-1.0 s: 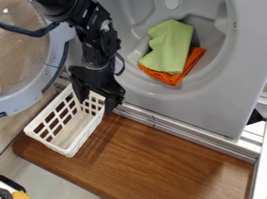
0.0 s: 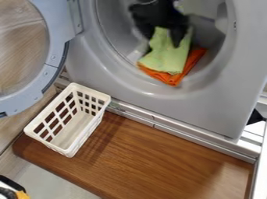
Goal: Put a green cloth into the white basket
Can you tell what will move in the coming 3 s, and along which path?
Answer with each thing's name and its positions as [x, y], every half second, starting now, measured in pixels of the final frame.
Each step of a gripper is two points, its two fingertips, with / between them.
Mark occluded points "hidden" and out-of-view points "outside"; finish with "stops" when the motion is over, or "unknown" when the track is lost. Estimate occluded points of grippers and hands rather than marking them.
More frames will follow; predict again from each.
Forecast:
green cloth: [169, 47] [168, 49] [166, 54] [161, 41] [119, 70] [86, 96] [80, 100]
black robot gripper: [149, 39]/[176, 47] [149, 51]/[175, 59] [154, 61]/[168, 66] [150, 48]/[160, 52] [108, 76]/[117, 81] [74, 99]/[85, 103] [66, 103]/[80, 108]

